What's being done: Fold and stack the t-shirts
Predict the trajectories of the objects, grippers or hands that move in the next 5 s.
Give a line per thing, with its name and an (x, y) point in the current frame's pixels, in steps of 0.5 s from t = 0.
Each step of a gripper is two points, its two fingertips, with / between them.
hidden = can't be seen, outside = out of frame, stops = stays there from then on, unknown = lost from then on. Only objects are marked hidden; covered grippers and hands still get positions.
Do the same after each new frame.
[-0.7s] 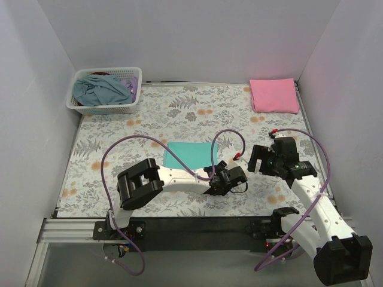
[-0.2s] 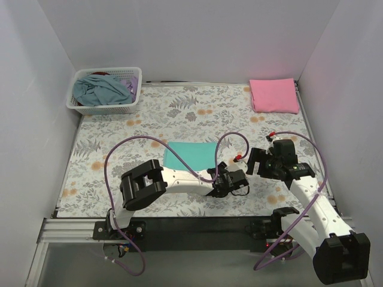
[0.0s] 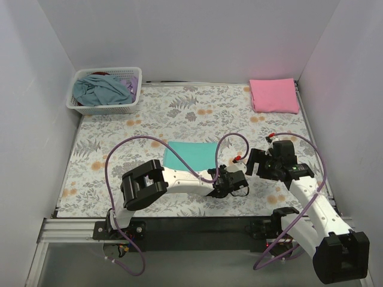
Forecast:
folded teal t-shirt: (190, 157) (191, 158) (193, 159) (195, 160) (196, 160) (204, 147) (227, 116) (244, 98) (259, 87) (271, 84) (274, 87)
robot's left gripper: (212, 179)/(215, 181) (211, 180)/(213, 181) (215, 180)/(217, 182) (215, 179)/(217, 180) (214, 178)/(218, 181) (177, 132)/(195, 133) (134, 149)/(153, 144) (134, 152)/(153, 146) (135, 153)/(153, 148) stops
robot's right gripper: (243, 171)/(259, 174) (231, 169)/(242, 177) (224, 161)/(231, 171) (210, 164)/(217, 172) (214, 171)/(214, 171) (223, 143)/(223, 143) (247, 109)/(247, 109) (267, 88)/(267, 88) (282, 79)/(282, 79) (291, 82)/(294, 82) (289, 81)/(304, 79)

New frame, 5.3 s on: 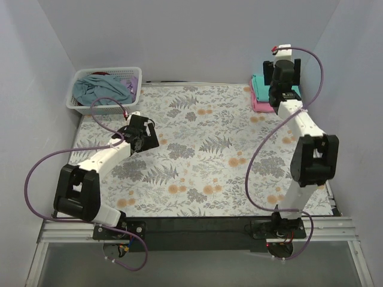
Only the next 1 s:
robot's left gripper: (136, 150)/(154, 144) (120, 133)/(139, 123) (102, 154)/(117, 142)
robot's right gripper: (275, 74)/(294, 73) (280, 108)/(305, 108) (275, 143)/(298, 142)

